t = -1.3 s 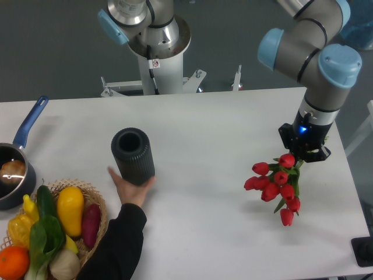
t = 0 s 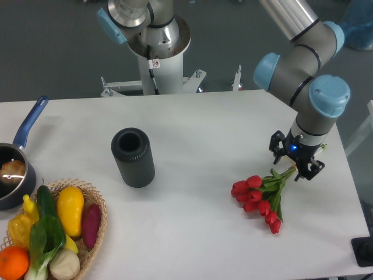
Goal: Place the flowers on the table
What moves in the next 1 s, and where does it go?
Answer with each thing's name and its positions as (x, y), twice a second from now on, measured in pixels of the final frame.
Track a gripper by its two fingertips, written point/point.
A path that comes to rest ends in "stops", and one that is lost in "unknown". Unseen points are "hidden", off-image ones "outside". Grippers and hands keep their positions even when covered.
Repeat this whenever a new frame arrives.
black robot gripper: (275, 163)/(296, 180) (276, 160)/(305, 181) (280, 157)/(308, 178)

